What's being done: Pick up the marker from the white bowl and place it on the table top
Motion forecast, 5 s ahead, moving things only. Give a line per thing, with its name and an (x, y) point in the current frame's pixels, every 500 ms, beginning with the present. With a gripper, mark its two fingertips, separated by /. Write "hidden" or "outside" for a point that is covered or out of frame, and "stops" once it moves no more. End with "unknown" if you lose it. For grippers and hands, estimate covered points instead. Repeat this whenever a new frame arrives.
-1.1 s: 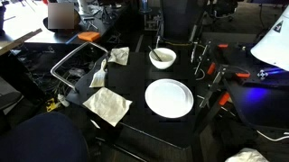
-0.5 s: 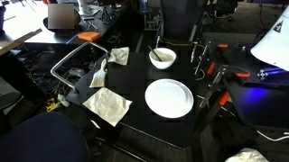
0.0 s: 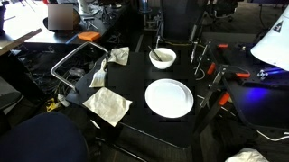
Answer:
black marker: (156, 54) (156, 54) (156, 54) (156, 54) (156, 54) (156, 54) (156, 54) (156, 54) (156, 53) (155, 46) (153, 40)
gripper: outside outside (168, 14)/(155, 21) (166, 28)/(153, 34) (162, 37)/(150, 43) (164, 43)/(153, 49) (162, 49)/(156, 53) (162, 52)/(156, 56) (159, 57)/(155, 60) (157, 57)/(156, 58) (156, 47)/(155, 48)

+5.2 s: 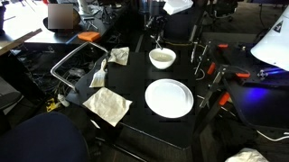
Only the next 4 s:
black marker: (153, 37) (148, 23) (140, 26) (132, 44) (126, 65) (124, 76) (125, 81) (126, 85) (127, 89)
gripper: (155, 41)/(153, 42) (149, 26)/(147, 26) (141, 30)/(139, 30) (133, 49)/(132, 50) (127, 69)/(126, 70) (126, 80)/(125, 82) (128, 84)/(126, 87) (128, 73)/(119, 81) (129, 64)/(117, 74)

